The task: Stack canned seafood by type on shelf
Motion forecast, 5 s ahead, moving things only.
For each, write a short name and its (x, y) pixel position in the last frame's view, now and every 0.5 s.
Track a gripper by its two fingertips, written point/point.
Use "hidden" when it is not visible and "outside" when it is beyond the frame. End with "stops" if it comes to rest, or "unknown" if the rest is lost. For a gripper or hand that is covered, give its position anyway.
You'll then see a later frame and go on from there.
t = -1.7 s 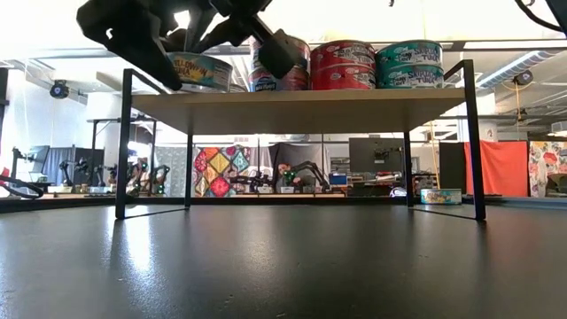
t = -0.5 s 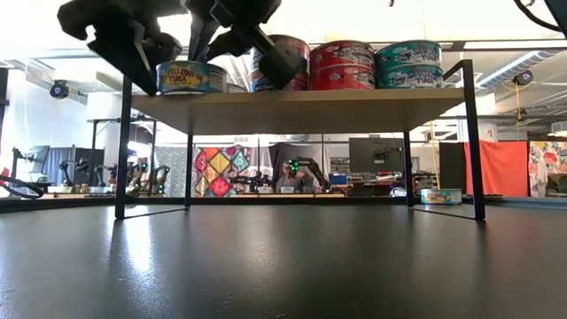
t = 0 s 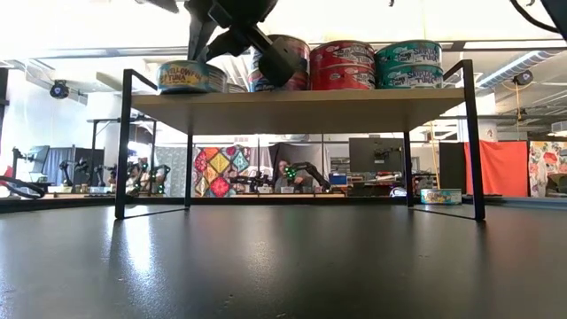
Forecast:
blue and yellow tuna can: (192, 79) (192, 79) (194, 79) (204, 86) (199, 88) stops
blue and yellow tuna can: (440, 197) (440, 197) (440, 197) (440, 197) (440, 197) (440, 197) (440, 197) (440, 197) (445, 197) (474, 199) (501, 201)
left gripper: (175, 11)/(178, 12) (172, 28)/(174, 26) (174, 58)/(184, 54) (185, 81)/(199, 76) (196, 55)/(201, 52) (207, 27)/(211, 23) (202, 18)/(205, 15) (191, 15)/(195, 13) (172, 12)/(176, 10) (162, 12)/(166, 10) (163, 11)/(166, 10)
right gripper: (191, 62)/(199, 62) outside outside outside (412, 39)/(415, 37) (420, 119)/(424, 119) (427, 157)/(433, 157) (434, 179)/(441, 180) (441, 189)/(448, 189) (473, 189)/(480, 189) (507, 189)/(513, 189)

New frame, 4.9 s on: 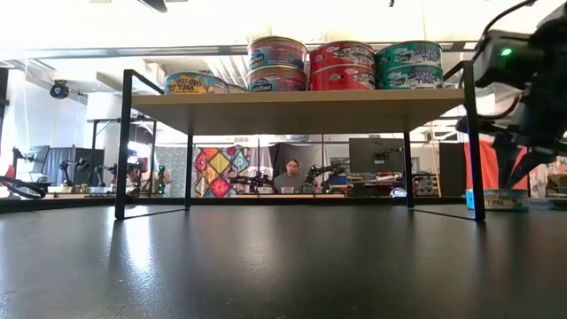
blue and yellow tuna can: (497, 200) (515, 202) (536, 205) (560, 217) (410, 237) (195, 230) (127, 223) stops
right gripper: (501, 189)/(508, 189) (529, 189)/(537, 189) (551, 189)/(560, 189) outside (326, 180)/(347, 180) (257, 114)/(274, 120) outside outside outside outside outside

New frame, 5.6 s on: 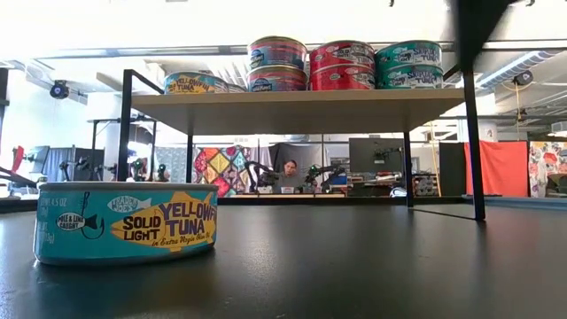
blue and yellow tuna can: (127, 223) (127, 223) (81, 229) (64, 231) (62, 231) (56, 232) (78, 231) (93, 230) (104, 229) (112, 229) (129, 207)
left gripper: outside outside (58, 208)/(78, 208) outside outside (0, 258)/(81, 213) (2, 266)/(117, 213) (17, 266)/(132, 215) (31, 265)/(143, 218) (58, 263)/(150, 220) (98, 234)/(155, 204)
right gripper: (461, 69)/(467, 73) (269, 177)/(306, 175) (153, 183)/(232, 205) (193, 230)/(231, 234) (225, 262)/(230, 250) (173, 222)/(181, 216) (195, 235)/(202, 227) (209, 246)/(214, 237) (217, 255)/(222, 244) (216, 258)/(221, 246) (224, 243)/(228, 232)

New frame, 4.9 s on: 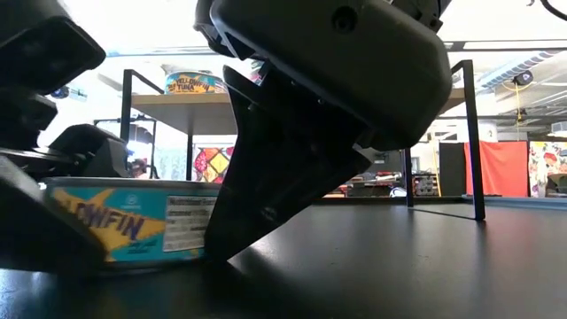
blue and yellow tuna can: (133, 226) (102, 86) hidden (161, 19) (178, 38) (197, 59) (202, 63) (206, 65) (207, 66) (202, 66) (199, 66)
left gripper: (103, 259)/(159, 222) (69, 73)/(130, 92) outside (151, 22)/(175, 25) (169, 41)/(186, 42) (190, 63)/(195, 66) (199, 69)/(194, 78) (194, 79)/(191, 87) (173, 73)/(177, 79) (159, 45)/(161, 42) (152, 33)/(154, 30)
right gripper: (216, 258)/(221, 246) (274, 149)/(270, 139) outside outside outside (184, 24)/(189, 29) (192, 45)/(198, 48) (199, 49)/(206, 51) (202, 50)/(208, 52) (197, 50)/(203, 52) outside

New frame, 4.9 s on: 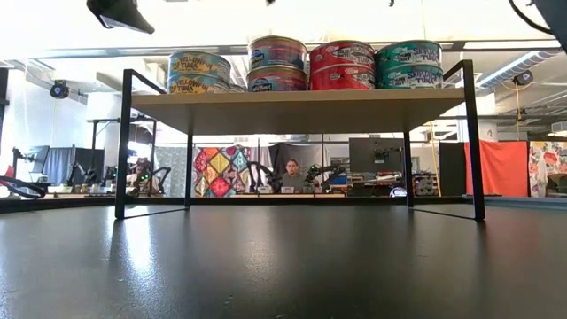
left gripper: (152, 33)/(154, 30) outside outside outside outside (183, 0)/(221, 1) (202, 3)/(217, 21) (199, 4)/(214, 35) (169, 0)/(199, 16) (133, 1)/(169, 22) (116, 14)/(156, 52)
right gripper: outside outside outside (410, 7)/(436, 8) (399, 30)/(431, 40) (387, 19)/(411, 43) (380, 0)/(401, 27) (400, 0)/(413, 19) (446, 0)/(450, 29) (478, 1)/(474, 59) (467, 15)/(472, 81)

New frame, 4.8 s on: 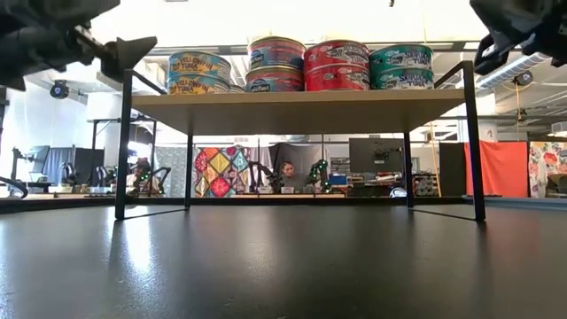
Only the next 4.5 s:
left gripper: (120, 2)/(158, 40) (109, 32)/(152, 70) (98, 42)/(149, 74) (102, 46)/(150, 74) (104, 37)/(151, 67) (102, 28)/(151, 60) stops
right gripper: (470, 2)/(476, 70) (462, 35)/(467, 97) (461, 50)/(468, 105) (461, 56)/(468, 108) stops

